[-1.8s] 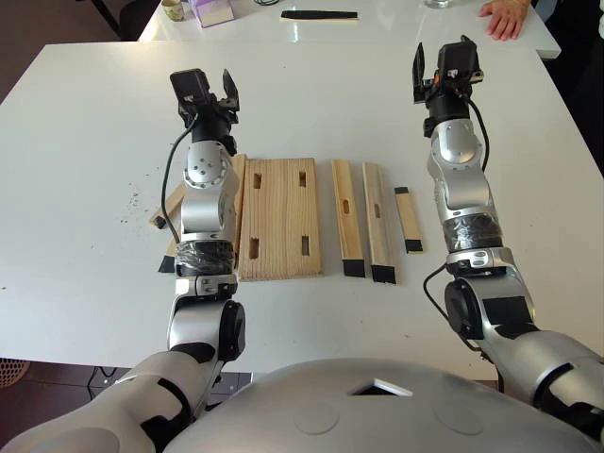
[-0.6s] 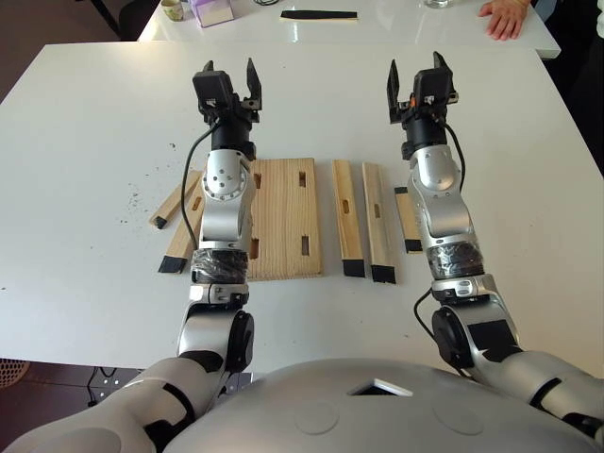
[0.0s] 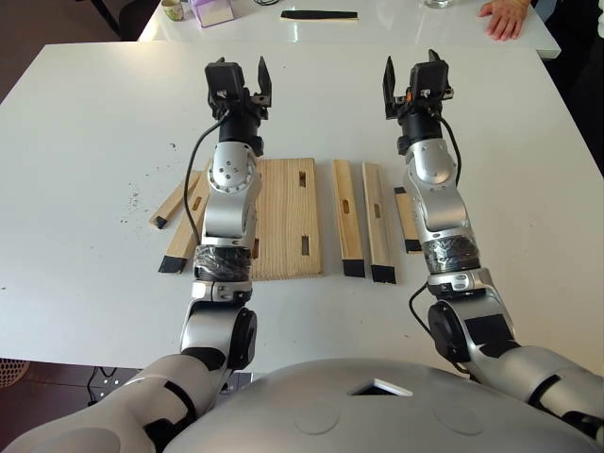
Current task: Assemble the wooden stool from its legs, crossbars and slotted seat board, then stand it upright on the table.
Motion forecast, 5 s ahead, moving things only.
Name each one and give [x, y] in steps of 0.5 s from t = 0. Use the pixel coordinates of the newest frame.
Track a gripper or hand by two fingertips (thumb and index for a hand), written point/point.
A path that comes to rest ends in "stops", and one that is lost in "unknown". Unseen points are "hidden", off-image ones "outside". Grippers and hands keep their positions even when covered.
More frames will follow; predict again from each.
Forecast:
short wooden crossbar: [176, 199] [176, 199] [176, 199] [176, 199] [176, 199] [176, 199] [176, 197] [211, 45] [320, 42] [354, 62] [365, 76]
left gripper: [222, 57]/[261, 56] [225, 62]/[265, 60] [234, 65]/[273, 62] [171, 127]/[202, 136] [154, 171]/[179, 184] [157, 199]/[177, 212] [160, 208]/[174, 216] [198, 60]/[218, 68] [288, 75]/[304, 93] [314, 100]/[327, 121] [320, 115]/[332, 137]
right gripper: [389, 56]/[430, 49] [386, 56]/[427, 50] [381, 59]/[421, 53] [403, 65]/[442, 62] [410, 75]/[448, 75] [410, 84]/[448, 84] [410, 88]/[448, 87] [355, 61]/[381, 56] [363, 39]/[373, 13] [365, 43]/[366, 20] [361, 53]/[355, 40]
human hand: [478, 15]/[487, 34] [520, 16]/[528, 27] [553, 16]/[561, 21] outside outside outside outside [572, 35]/[577, 40] outside outside outside

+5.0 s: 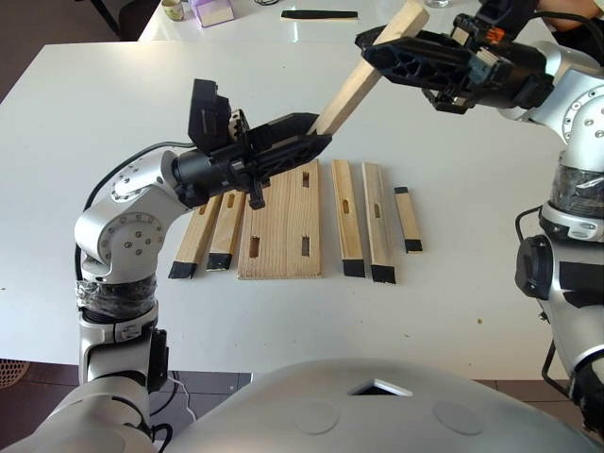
short wooden crossbar: [365, 76] [375, 112] [384, 148] [394, 183] [392, 188] [388, 189] [385, 187] [385, 192] [386, 196] stops
left gripper: [320, 115]/[332, 137] [314, 99]/[331, 113] [307, 84]/[330, 89] [301, 68]/[328, 65] [302, 72]/[329, 68] [307, 74]/[333, 71] [311, 74]/[338, 72] [311, 75]/[337, 72] [305, 76]/[331, 74] [277, 76]/[302, 69] [234, 83]/[259, 73]
right gripper: [361, 53]/[355, 40] [368, 97]/[364, 83] [375, 142]/[374, 126] [382, 186]/[383, 169] [381, 191]/[381, 175] [377, 192]/[377, 176] [374, 191]/[373, 175] [377, 205]/[381, 183] [406, 197]/[410, 169] [329, 149]/[340, 119] [348, 187]/[358, 159]

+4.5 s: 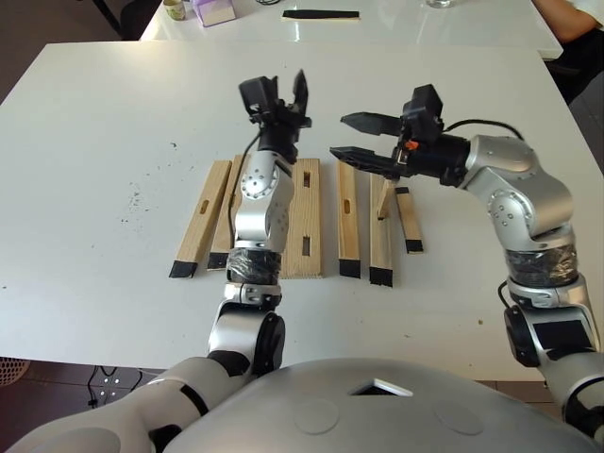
short wooden crossbar: [386, 196] [389, 196] [392, 196] [394, 196] [390, 196] [393, 195] [390, 194] [413, 144] hidden [406, 27] [417, 45]
pale slotted wooden leg: [380, 225] [380, 225] [380, 225] [380, 225] [380, 225] [382, 224] [379, 223] [393, 174] [393, 57] [359, 66] [340, 97]
left gripper: [277, 76]/[302, 69] [234, 83]/[259, 73] [192, 90]/[216, 77] [150, 97]/[173, 81] [166, 100]/[190, 87] [177, 99]/[202, 86] [179, 99]/[203, 87] [168, 102]/[191, 88] [252, 21]/[269, 18] [305, 37]/[321, 7] [314, 68]/[335, 44]
right gripper: [329, 149]/[340, 119] [348, 187]/[358, 159] [366, 225]/[376, 199] [384, 263]/[394, 240] [374, 247]/[400, 231] [366, 244]/[397, 230] [376, 244]/[398, 232] [389, 200]/[413, 192] [392, 89]/[414, 79] [390, 122]/[401, 96] [392, 162]/[397, 131]

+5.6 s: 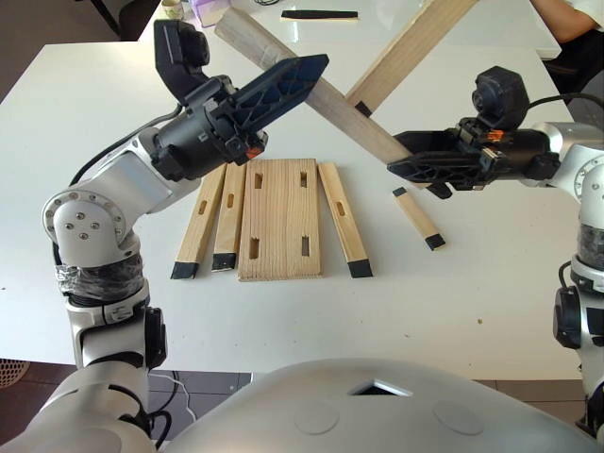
short wooden crossbar: [412, 51] [411, 48] [406, 50] [356, 109] [306, 168] [275, 203] [275, 204] [275, 204] [277, 207] [306, 227] [312, 219]
slotted wooden seat board: [280, 219] [280, 219] [280, 219] [280, 219] [280, 219] [280, 219] [280, 219] [280, 219] [280, 219] [300, 220] [311, 213]
slotted wooden leg: [344, 219] [344, 219] [344, 219] [344, 219] [344, 219] [344, 219] [344, 219] [344, 219] [344, 219] [350, 220] [361, 217]
pale slotted wooden leg: [331, 103] [329, 98] [323, 100] [278, 136] [234, 171] [208, 193] [208, 193] [208, 194] [211, 198] [243, 219] [247, 219]
left gripper: [308, 75]/[328, 57] [336, 79]/[347, 83] [329, 79]/[341, 87] [290, 117]/[298, 134] [251, 155]/[255, 180] [227, 179]/[229, 209] [227, 180]/[229, 209] [227, 181]/[229, 210] [230, 185]/[231, 213] [261, 208]/[263, 240] [266, 208]/[268, 237]
right gripper: [387, 168]/[392, 137] [385, 165]/[391, 134] [378, 166]/[381, 133] [394, 164]/[403, 135] [410, 162]/[426, 136] [419, 163]/[438, 139] [418, 167]/[436, 143] [416, 170]/[434, 147] [414, 170]/[433, 147] [400, 179]/[416, 158] [394, 179]/[412, 158]

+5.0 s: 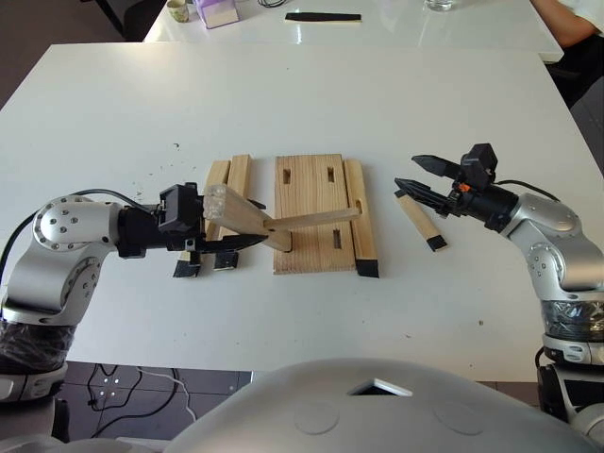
slotted wooden leg: [201, 219] [201, 219] [201, 219] [199, 219] [183, 173] [163, 7] [243, 10] [308, 42] [325, 51] [348, 41] [424, 134]
left gripper: [266, 208]/[268, 237] [235, 208]/[247, 227] [204, 208]/[227, 218] [187, 221]/[213, 227] [166, 192]/[192, 195] [148, 11]/[180, 9] [223, 10]/[253, 19] [280, 52]/[303, 95] [287, 64]/[310, 110] [283, 75]/[303, 116] [142, 75]/[166, 69]
right gripper: [394, 179]/[412, 158] [401, 177]/[420, 159] [407, 174]/[428, 160] [407, 186]/[429, 174] [420, 148]/[448, 137] [418, 41]/[456, 23] outside [391, 0]/[405, 0] [387, 0]/[393, 0] [397, 0]/[398, 0] [409, 128]/[413, 97]

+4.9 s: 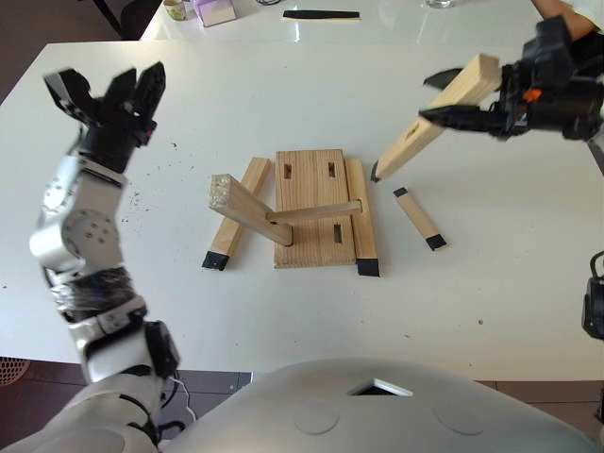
short wooden crossbar: [313, 212] [313, 212] [313, 212] [313, 212] [311, 208] [310, 198] [308, 188] [317, 184] [306, 177] stops
slotted wooden leg: [432, 120] [391, 189] [401, 184] [394, 191] [388, 183] [376, 185] [366, 176] [375, 169] [363, 167] stops
slotted wooden seat board: [311, 209] [311, 209] [311, 209] [311, 209] [310, 205] [310, 198] [309, 190] [315, 187] [309, 180] stops
pale slotted wooden leg: [250, 210] [250, 210] [250, 210] [250, 210] [248, 207] [246, 195] [249, 182] [259, 183] [249, 170] stops
left gripper: [136, 67]/[161, 62] [165, 109]/[186, 93] [164, 110]/[185, 96] [180, 121]/[201, 108] [187, 121]/[209, 109] [232, 146]/[257, 141] [229, 152]/[254, 146] [237, 149]/[261, 144] [196, 133]/[226, 143] [267, 134]/[288, 137] [318, 135]/[333, 132]
right gripper: [418, 113]/[423, 82] [374, 186]/[375, 156] [384, 181]/[385, 152] [378, 185]/[377, 157] [374, 178]/[375, 150] [357, 191]/[356, 160] [347, 181]/[346, 152] [357, 175]/[355, 147] [343, 172]/[344, 144] stops

